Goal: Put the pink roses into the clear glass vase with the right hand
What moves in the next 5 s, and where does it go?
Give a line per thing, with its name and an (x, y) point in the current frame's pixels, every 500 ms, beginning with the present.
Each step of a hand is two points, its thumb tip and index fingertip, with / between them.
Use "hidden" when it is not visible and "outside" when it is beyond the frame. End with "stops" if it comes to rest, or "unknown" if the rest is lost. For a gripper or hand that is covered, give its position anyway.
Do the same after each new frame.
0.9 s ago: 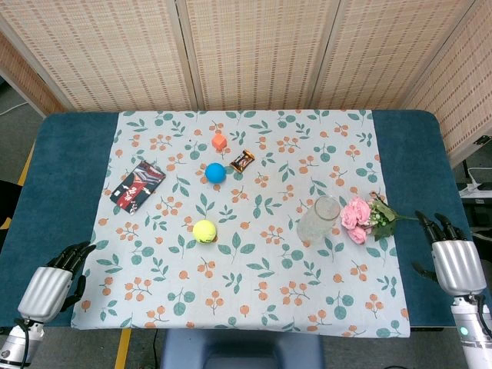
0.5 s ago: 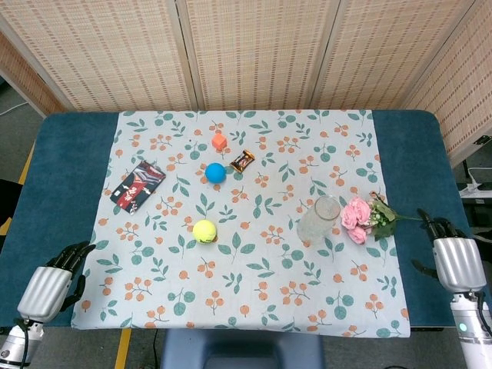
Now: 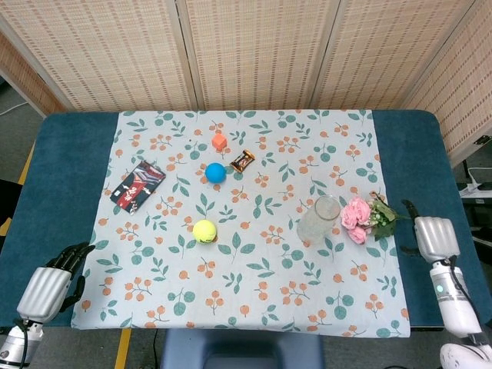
pink rose bouquet: (371, 219) (372, 224) (371, 223) (362, 221) (326, 228) (312, 225) (316, 218) (330, 216) (350, 203) (343, 207) (336, 210)
right robot hand: (401, 248)/(404, 201) (383, 243)/(382, 205) (375, 241)/(372, 208) (374, 238)/(368, 208) (351, 238)/(337, 208) (343, 231)/(327, 202) (347, 223)/(331, 196) (357, 223)/(343, 196) (369, 221)/(363, 186) (357, 229)/(357, 180) (351, 231)/(354, 181)

